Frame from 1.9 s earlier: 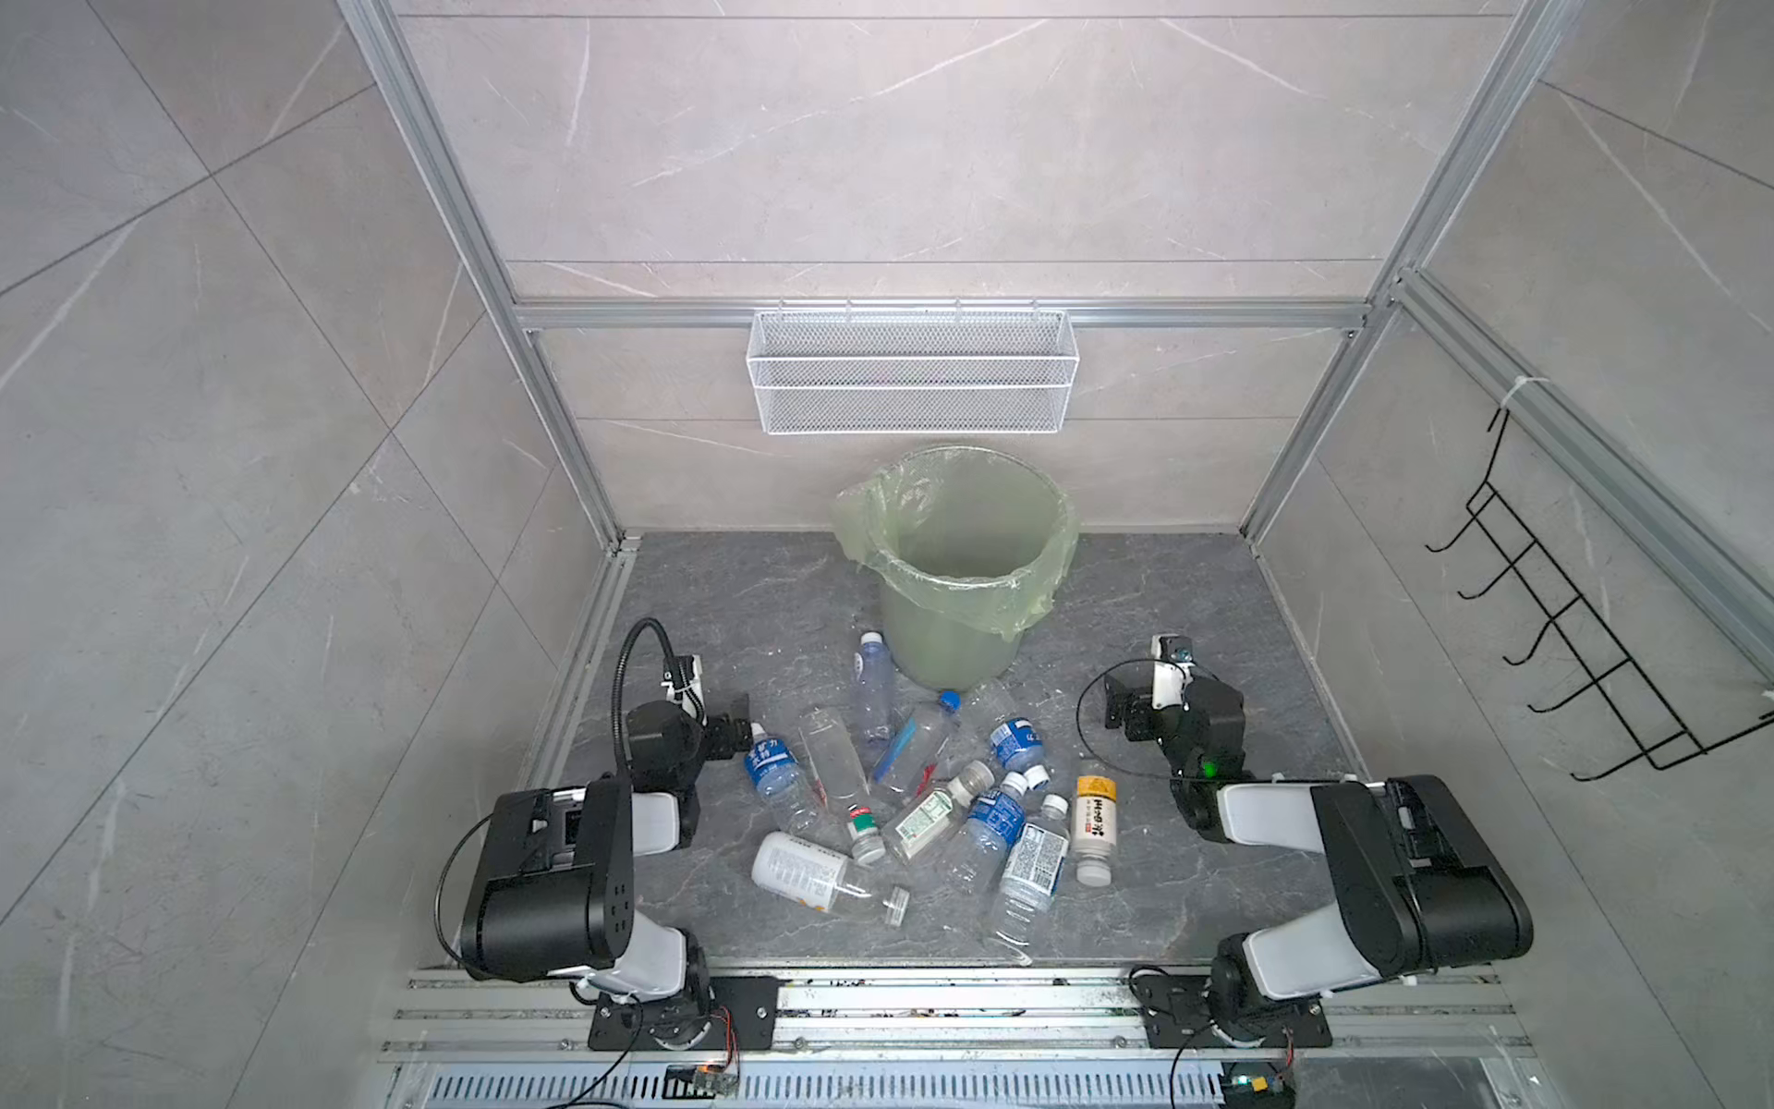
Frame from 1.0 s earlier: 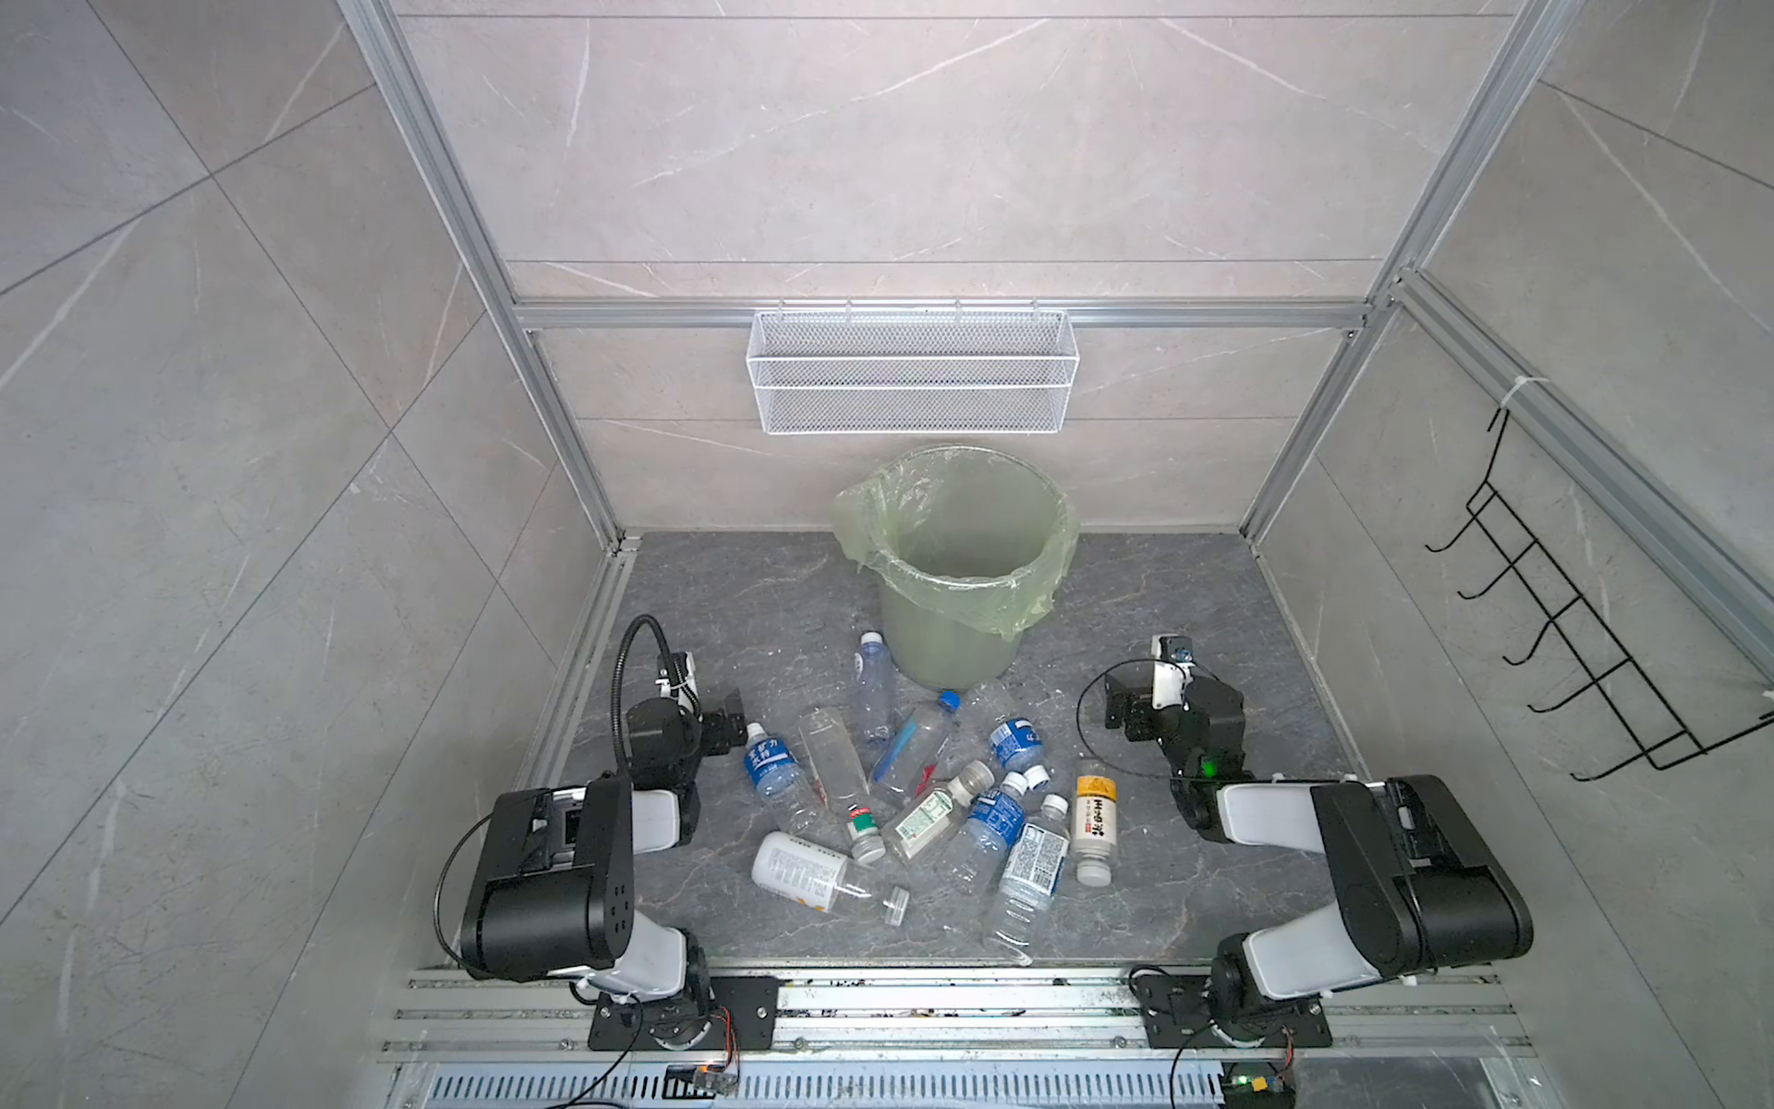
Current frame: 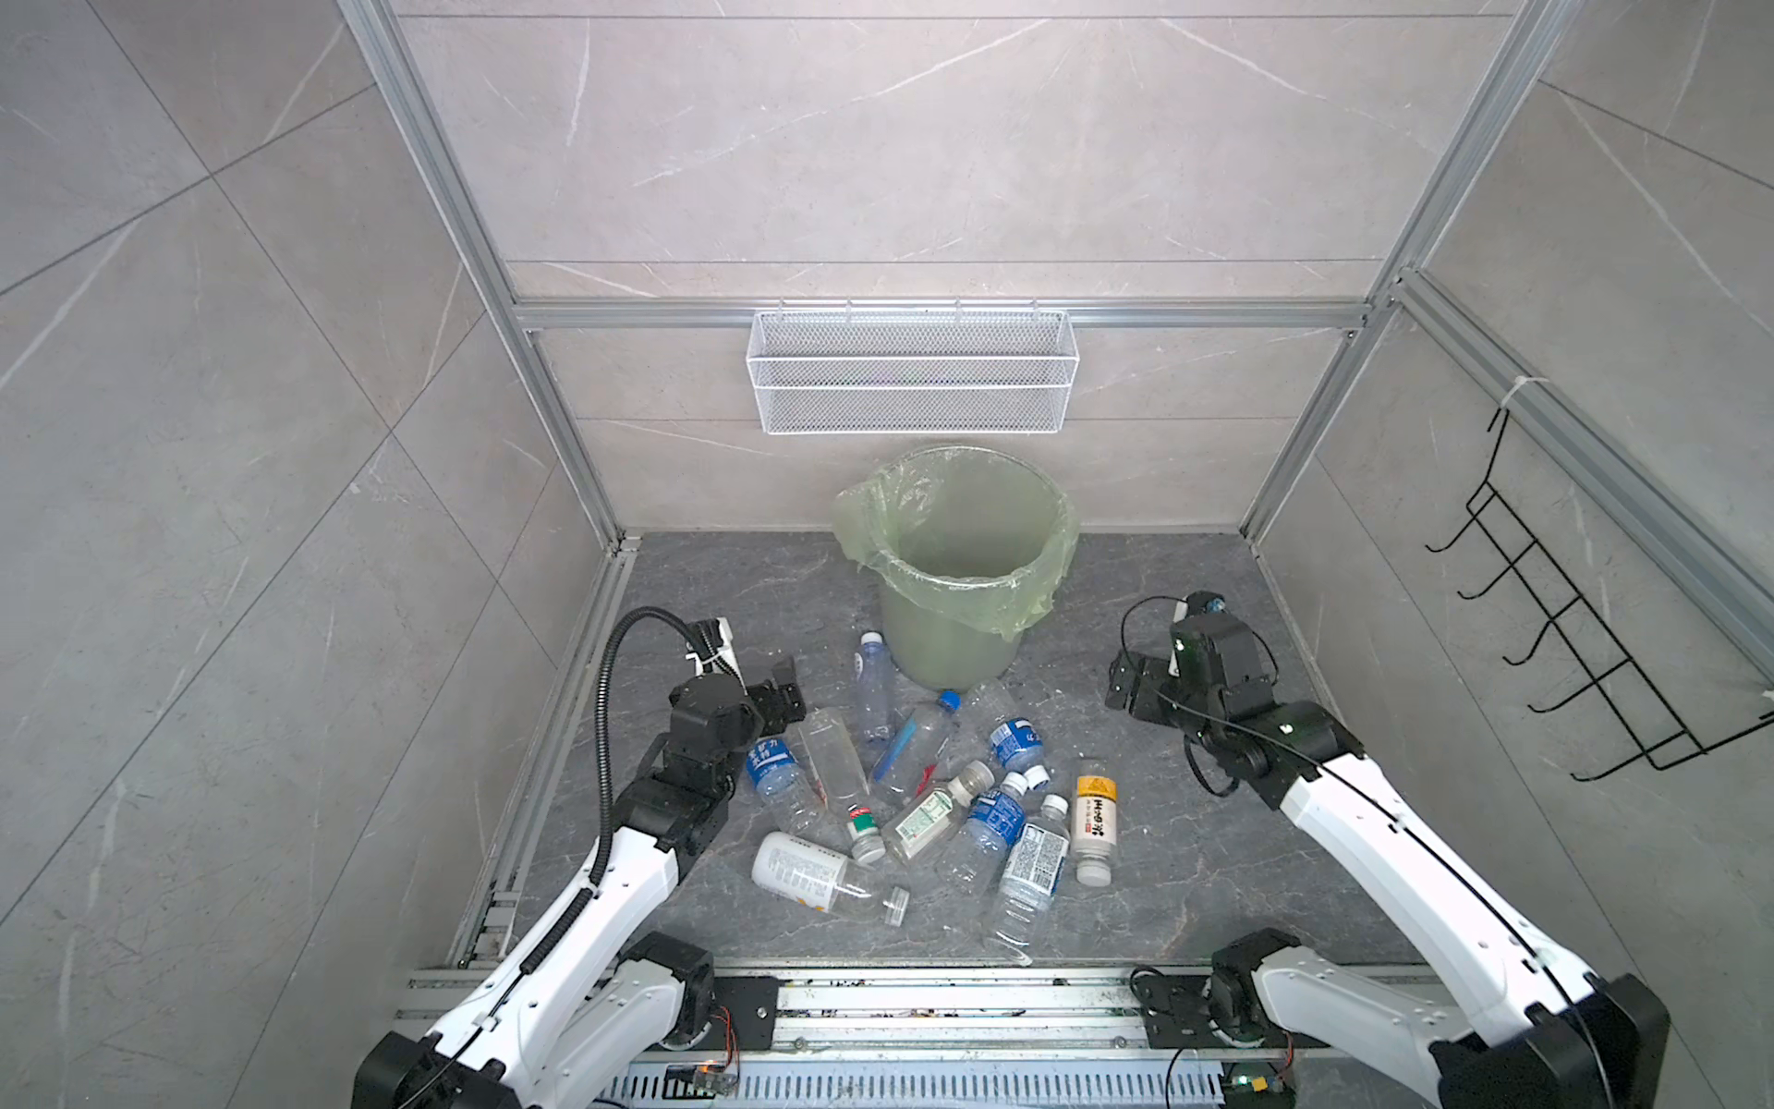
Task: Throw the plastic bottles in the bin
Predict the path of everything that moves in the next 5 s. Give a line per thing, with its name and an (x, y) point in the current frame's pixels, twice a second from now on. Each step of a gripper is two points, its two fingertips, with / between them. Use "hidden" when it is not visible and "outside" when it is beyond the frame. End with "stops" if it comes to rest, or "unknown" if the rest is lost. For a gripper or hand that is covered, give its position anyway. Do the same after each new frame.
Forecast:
orange-label bottle: (1095, 821) (1095, 821) (1095, 821) (1095, 821) (1096, 823) (1098, 819) (1108, 779) (1073, 637) (994, 543) hidden hidden
robot's left gripper: (720, 673)/(789, 659) (764, 714)/(822, 710) (783, 762)/(839, 766) (783, 784)/(838, 788) (783, 789)/(837, 793) (787, 791)/(841, 796) (791, 790)/(844, 796) (792, 790)/(844, 797) (790, 789)/(843, 796) (786, 793)/(848, 798) (788, 776)/(849, 776)
robot's right gripper: (1113, 668)/(1188, 684) (1082, 766)/(1147, 775) (1079, 795)/(1133, 804) (1076, 802)/(1123, 812) (1074, 806)/(1122, 815) (1074, 808)/(1115, 815) (1078, 763)/(1118, 761) (1062, 644)/(1105, 642) (967, 410)/(1040, 426) (1014, 472)/(1090, 484) (1034, 598)/(1107, 603)

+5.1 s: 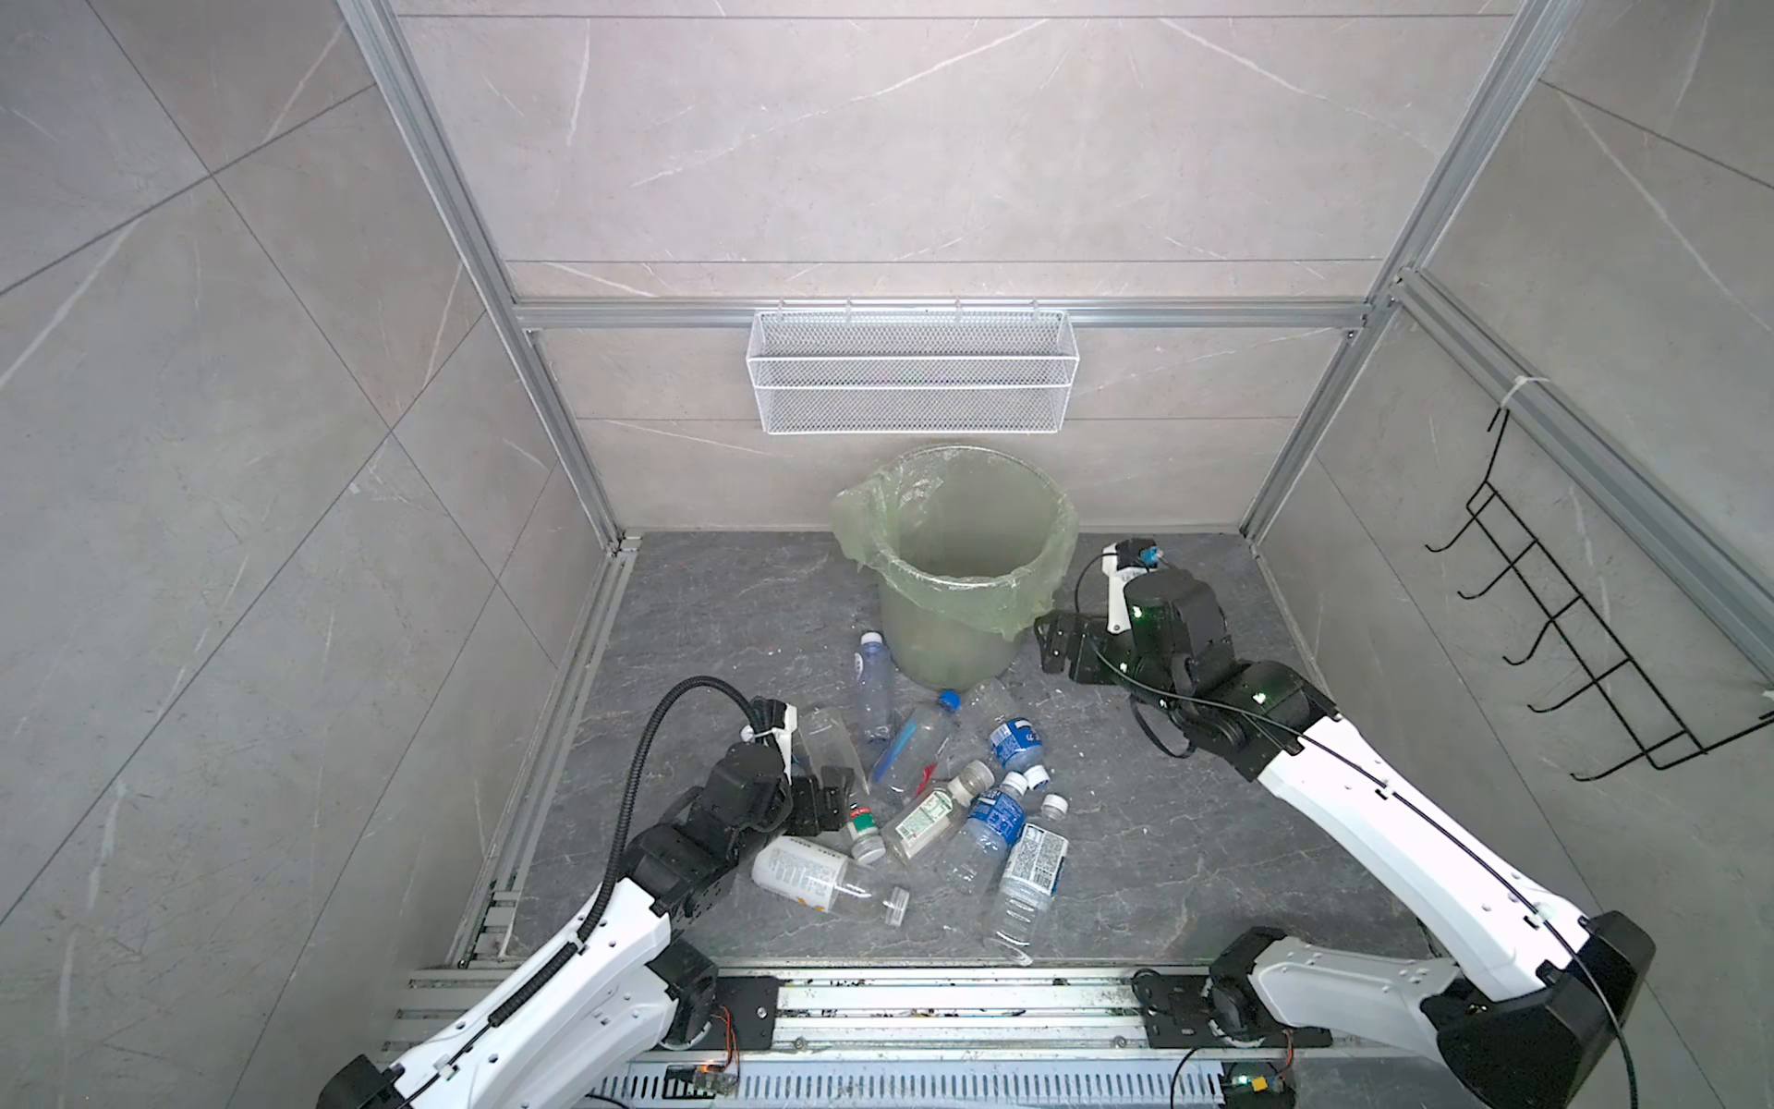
large clear bottle with pale blue label: (1031, 871) (1031, 871) (1031, 871) (1031, 871) (1031, 871) (1031, 871) (1033, 872) (1039, 875) (1021, 847) (959, 777) (874, 703)
robot's left gripper: (792, 773)/(851, 774) (815, 777)/(878, 791) (858, 789)/(918, 821) (954, 823)/(1009, 876) (1010, 851)/(1063, 908) (1020, 858)/(1075, 912) (1024, 862)/(1079, 914) (1030, 870)/(1071, 909) (1020, 841)/(1057, 877) (918, 773)/(961, 802) (829, 740)/(876, 764)
robot's right gripper: (1037, 624)/(1107, 627) (1044, 718)/(1109, 719) (1046, 750)/(1110, 752) (1062, 755)/(1126, 763) (1076, 756)/(1139, 768) (1082, 757)/(1145, 771) (1083, 760)/(1147, 775) (1089, 759)/(1152, 775) (1102, 750)/(1165, 768) (1100, 742)/(1161, 758) (1093, 734)/(1152, 750)

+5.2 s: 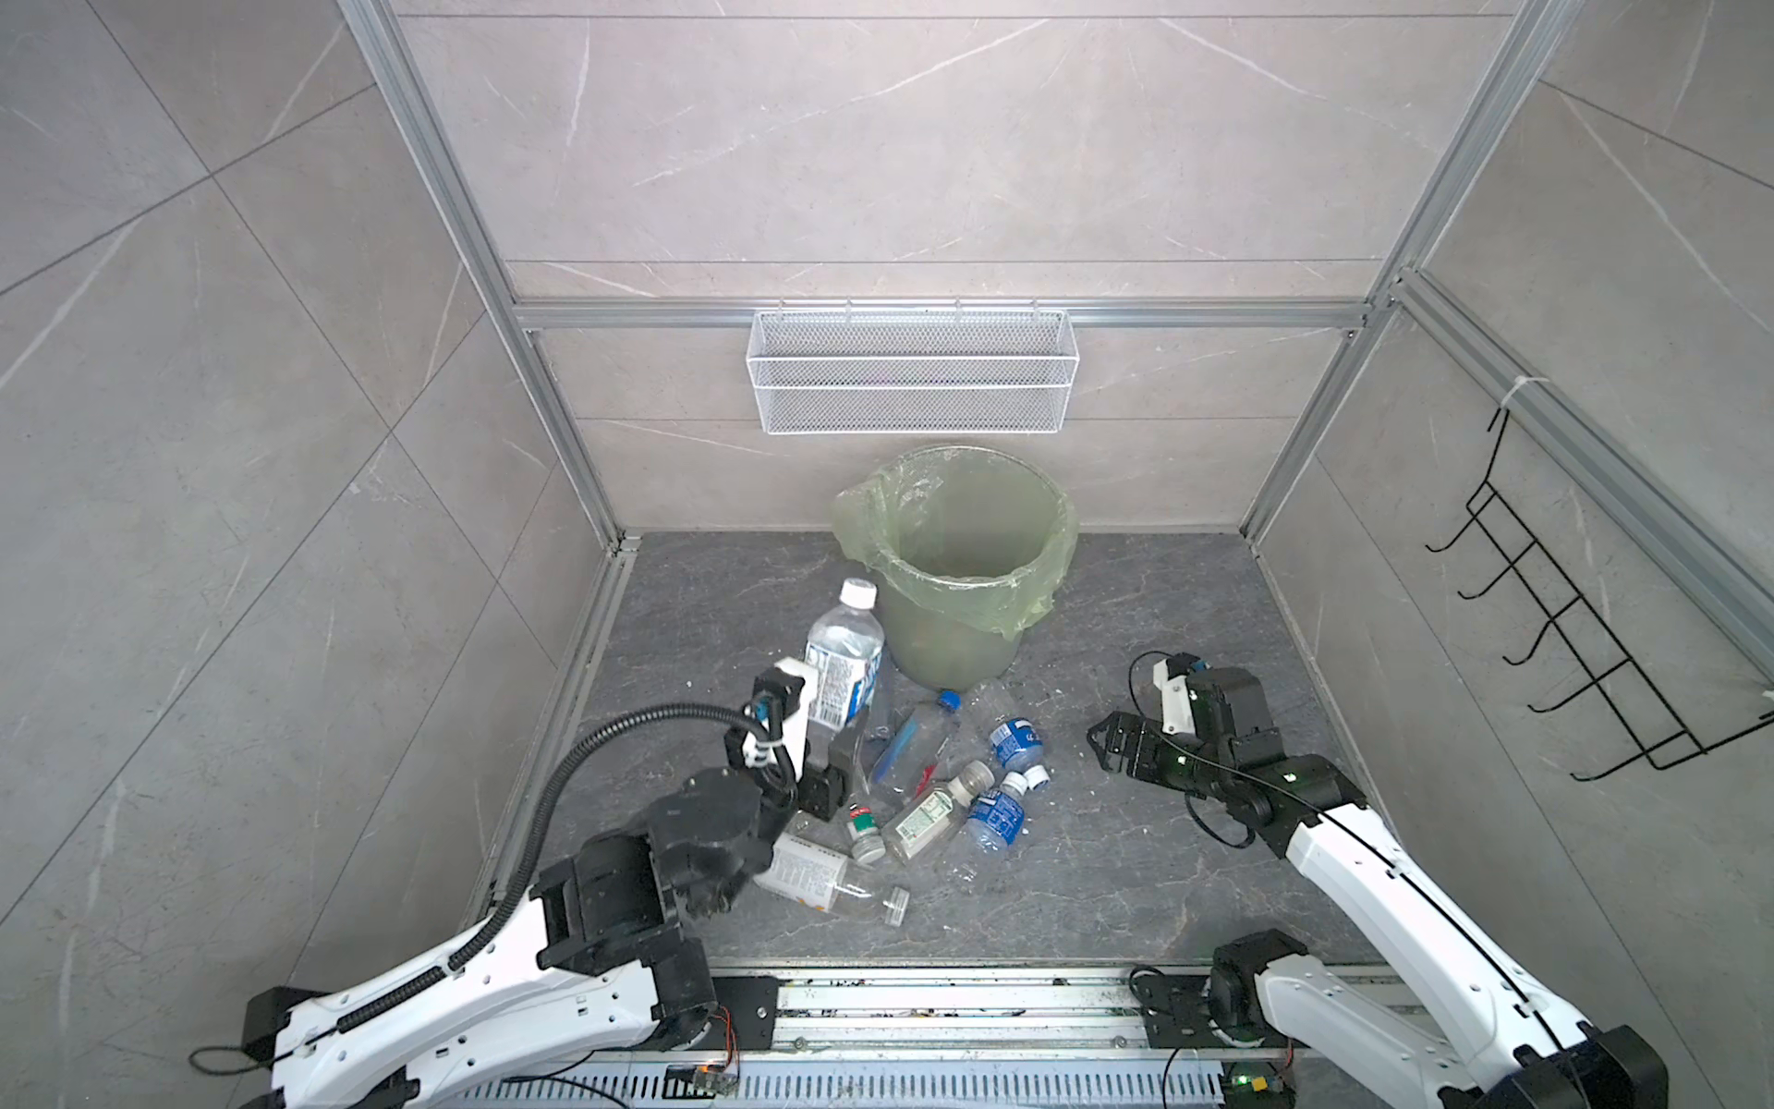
large clear bottle with pale blue label: (840, 674) (969, 526) hidden hidden hidden hidden hidden hidden hidden hidden hidden
blue-label bottle with white cap: (987, 829) (987, 829) (987, 829) (987, 829) (987, 829) (987, 829) (987, 829) (987, 829) (992, 829) (1016, 808) (1035, 800)
robot's left gripper: (810, 687)/(863, 709) (909, 437)/(985, 458) (862, 453)/(941, 476) (817, 567)/(892, 588) (808, 654)/(875, 671) (795, 723)/(856, 736) (792, 746)/(851, 759) (793, 754)/(851, 769) stops
robot's right gripper: (1089, 735)/(1147, 750) (1084, 729)/(1142, 743) (1085, 727)/(1142, 740) (1059, 743)/(1115, 744) (1028, 767)/(1086, 767) (989, 800)/(1049, 802) (969, 813)/(1031, 821) (965, 819)/(1021, 827) (970, 831)/(1024, 838) (993, 835)/(1034, 835) (1012, 825)/(1052, 823)

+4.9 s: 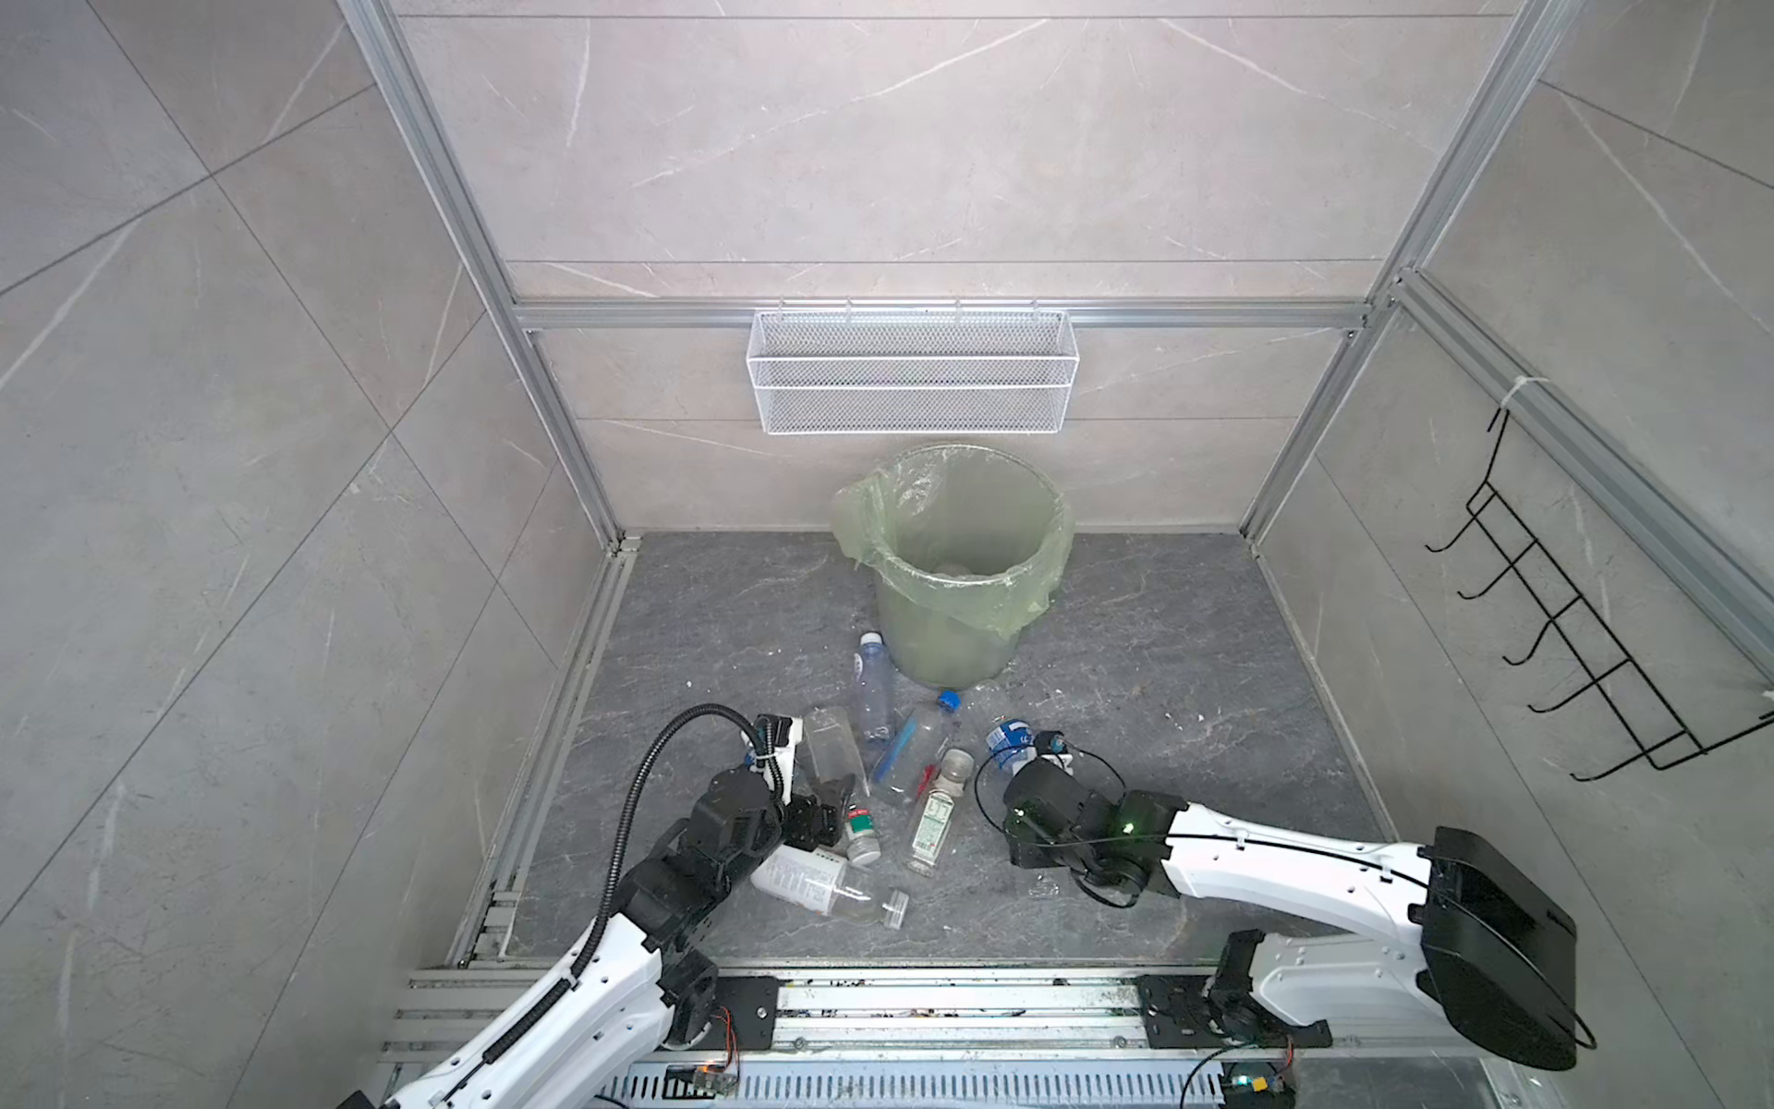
blue-label bottle with white cap: (1028, 801) (1057, 755) (1081, 683) (1000, 525) hidden hidden hidden hidden hidden hidden hidden
robot's left gripper: (795, 763)/(852, 778) (796, 762)/(852, 777) (797, 765)/(853, 780) (789, 763)/(847, 777) (781, 770)/(839, 783) (784, 776)/(841, 788) (806, 774)/(863, 791) (850, 779)/(905, 807) (858, 775)/(913, 808) (844, 782)/(897, 816) (830, 775)/(883, 804)
robot's right gripper: (1007, 828)/(1048, 826) (1031, 799)/(1072, 793) (1050, 706)/(1093, 693) (960, 366)/(1050, 369) (979, 420)/(1063, 416) (1020, 529)/(1102, 520) (1037, 665)/(1111, 655) (1033, 722)/(1101, 709) (1014, 739)/(1072, 726) (984, 727)/(1041, 710) (974, 727)/(1027, 709)

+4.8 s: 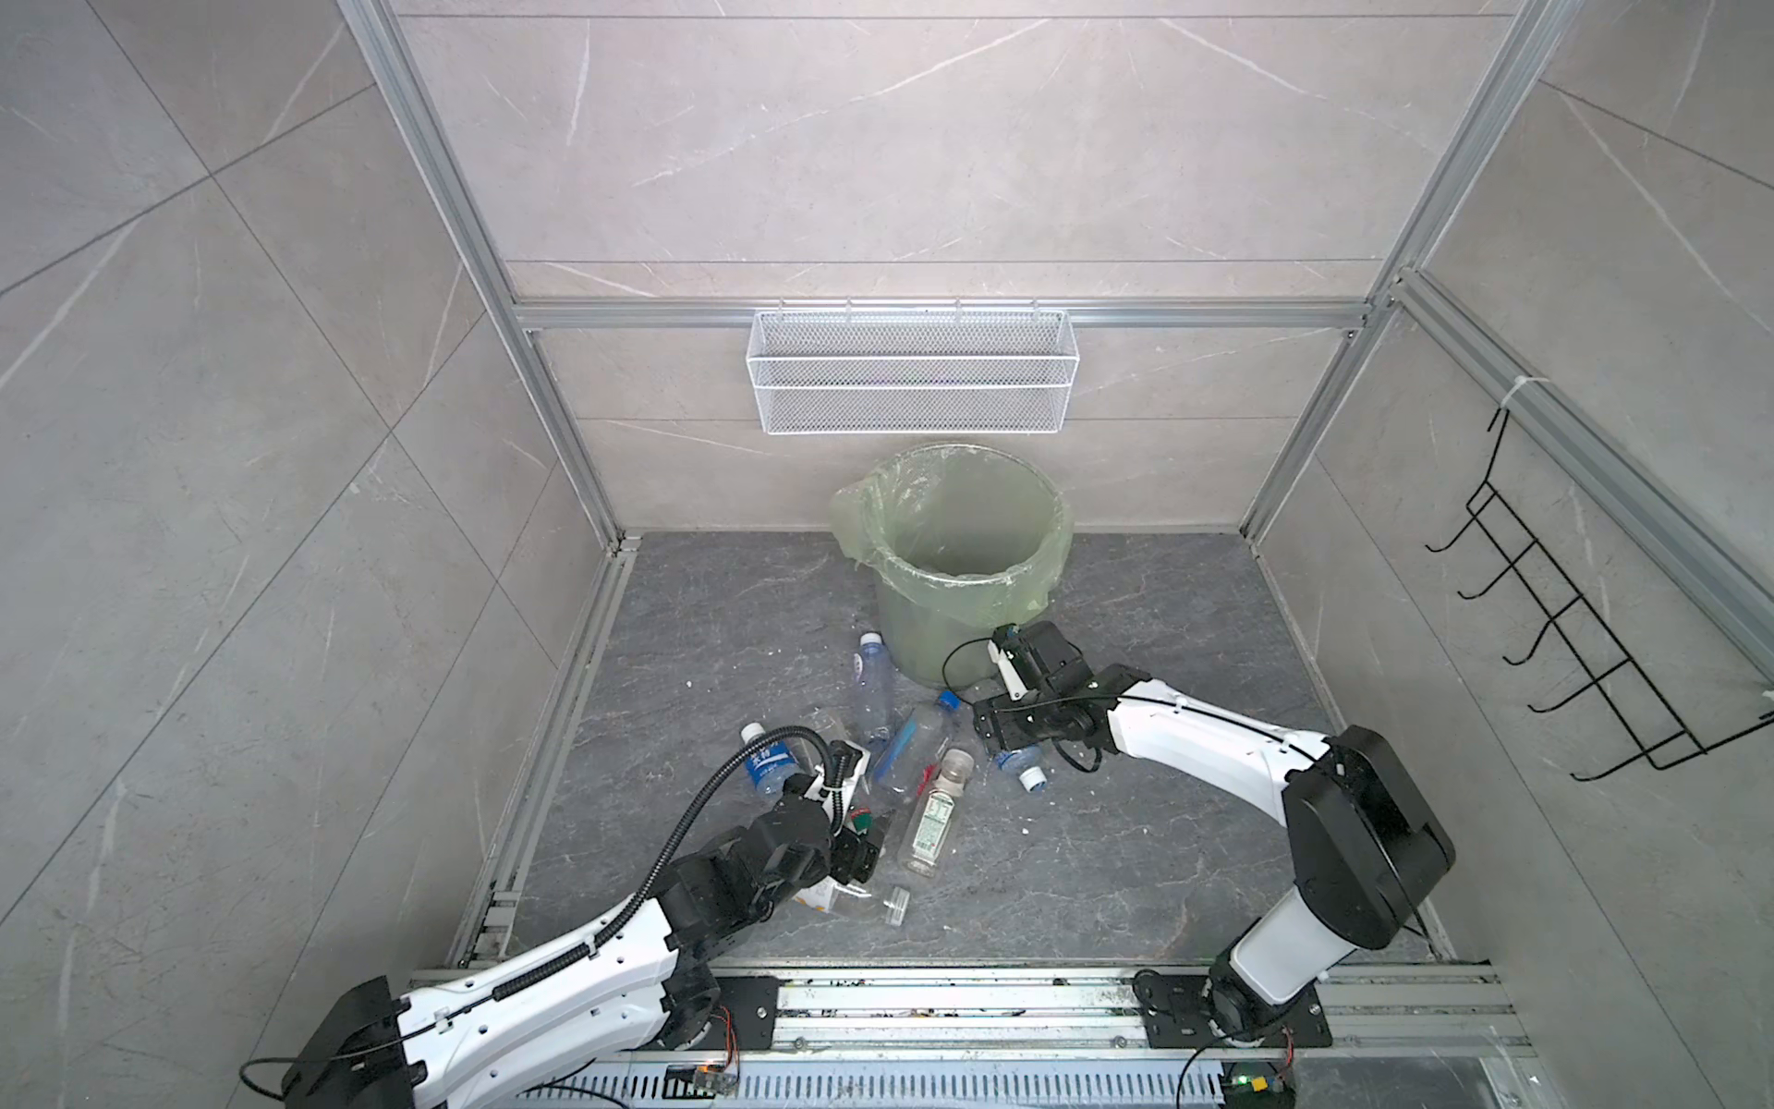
blue-label bottle with white cap: (1009, 735) (1009, 735) (1013, 738) (1035, 757) (1057, 742) (1062, 615) (1016, 460) (968, 516) (961, 561) stops
robot's right gripper: (977, 727)/(1032, 709) (972, 728)/(1020, 710) (979, 737)/(1021, 721) (1000, 753)/(1034, 740) (1031, 763)/(1068, 749) (1054, 691)/(1093, 674) (989, 416)/(1050, 407) (968, 469)/(1045, 459) (1008, 547)/(1083, 536) (1036, 660)/(1108, 650) (1056, 735)/(1124, 727)

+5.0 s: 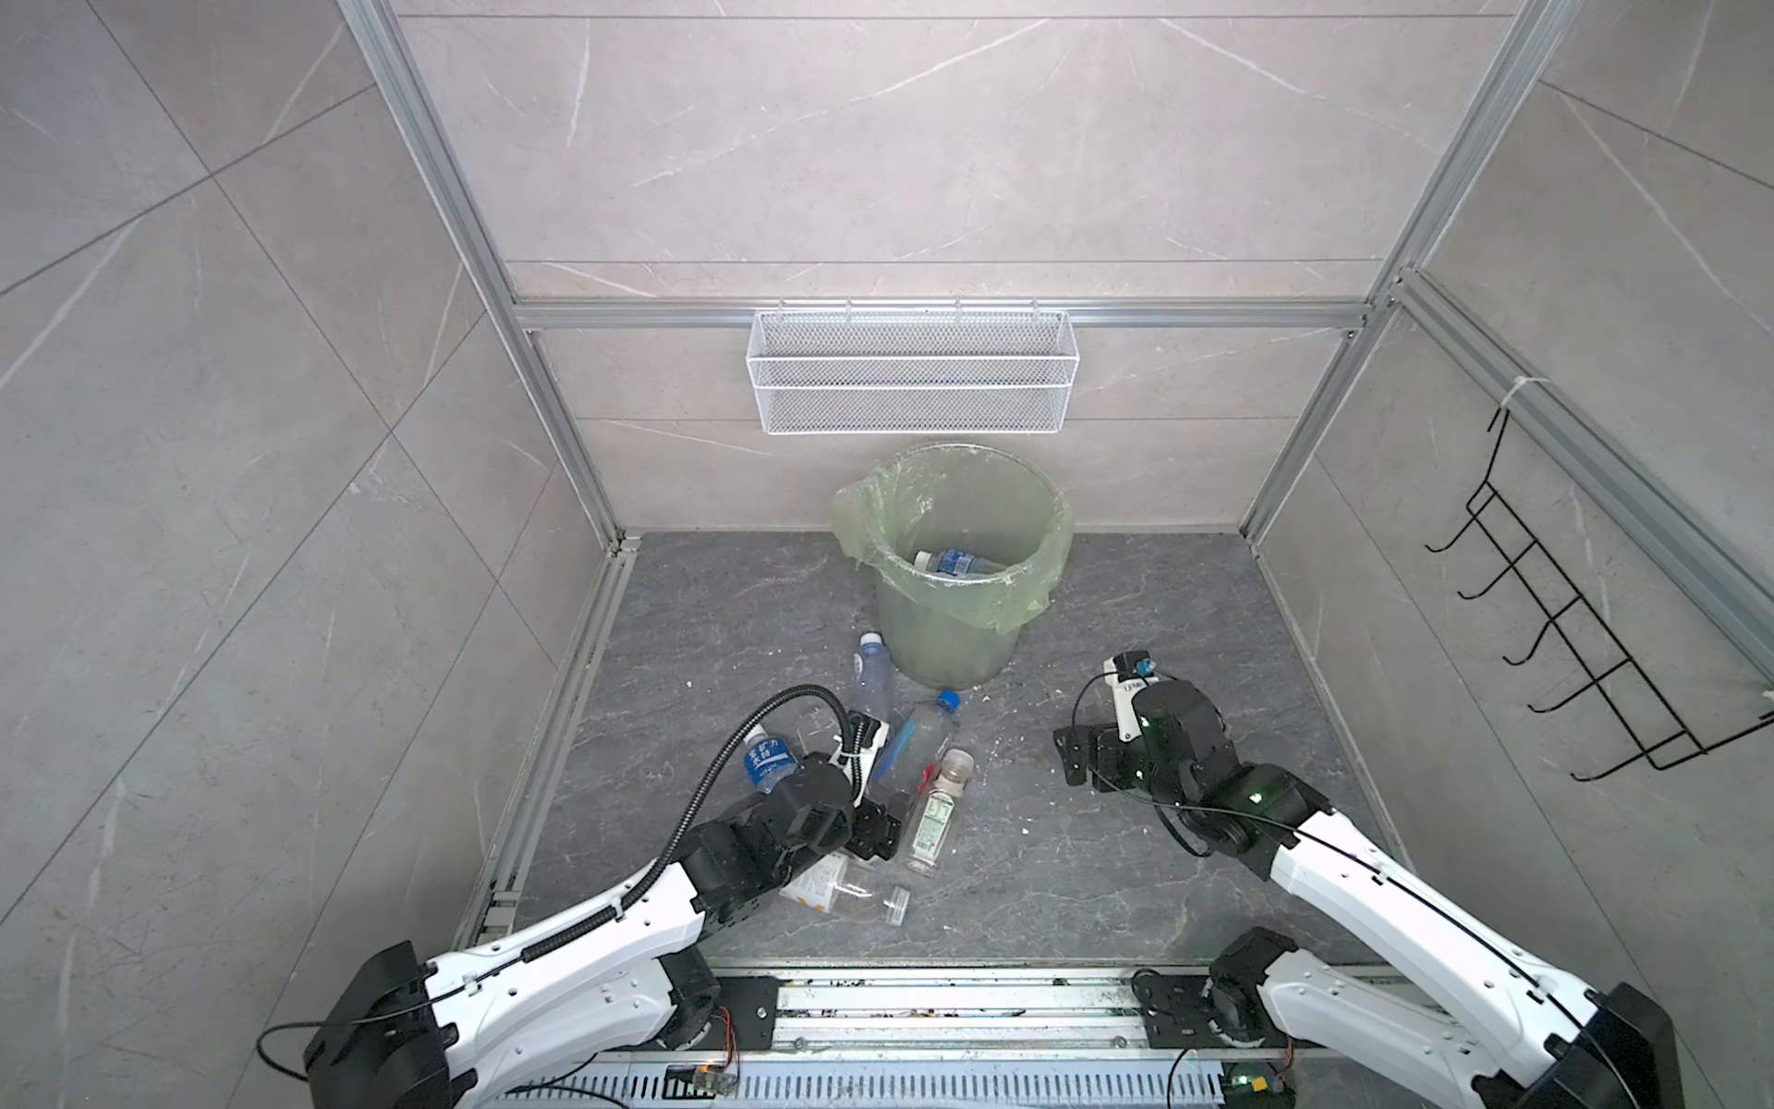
robot's left gripper: (859, 763)/(915, 794) (887, 780)/(948, 815) (901, 786)/(962, 818) (911, 794)/(970, 825) (913, 806)/(968, 835) (929, 809)/(967, 829) (929, 810)/(970, 832) (932, 813)/(971, 836) (928, 805)/(963, 827) (886, 759)/(934, 788) (891, 762)/(938, 793)
robot's right gripper: (1056, 735)/(1124, 727) (1060, 742)/(1128, 735) (1074, 756)/(1144, 749) stops

